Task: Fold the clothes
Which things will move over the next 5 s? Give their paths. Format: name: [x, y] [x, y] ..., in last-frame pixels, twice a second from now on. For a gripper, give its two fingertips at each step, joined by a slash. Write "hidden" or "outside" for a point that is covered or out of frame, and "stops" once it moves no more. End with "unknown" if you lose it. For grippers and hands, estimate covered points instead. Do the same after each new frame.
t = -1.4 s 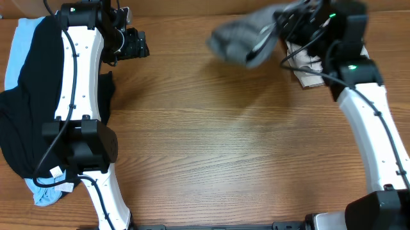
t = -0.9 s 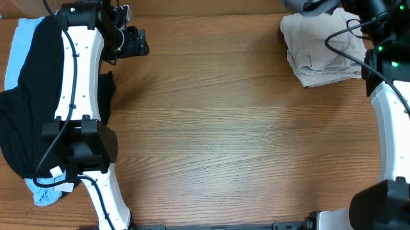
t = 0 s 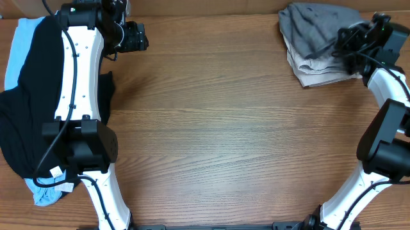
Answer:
folded grey garment: [319, 29] [325, 32] [324, 33] [323, 35] [324, 37] stops
robot's right gripper: [339, 34]/[341, 35] [337, 51]/[349, 67] [363, 4]/[364, 4] [326, 45]/[328, 46] [322, 44]/[338, 46] outside outside [369, 47]/outside [329, 93]/[361, 102] [304, 123]/[336, 124] [295, 129]/[327, 128]

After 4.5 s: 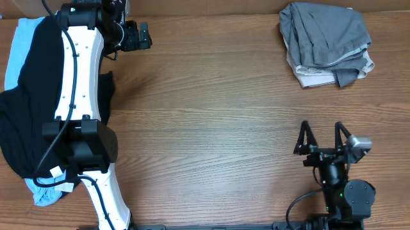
robot's left gripper: [121, 48]/[151, 42] [121, 48]/[151, 42] [121, 48]/[151, 42] [121, 48]/[151, 42] [121, 51]/[151, 45] [110, 4]/[148, 10] [98, 76]/[137, 81] [105, 124]/[141, 127] [104, 136]/[139, 136] stops
robot's right gripper: [304, 123]/[336, 124] [295, 129]/[327, 128] stops

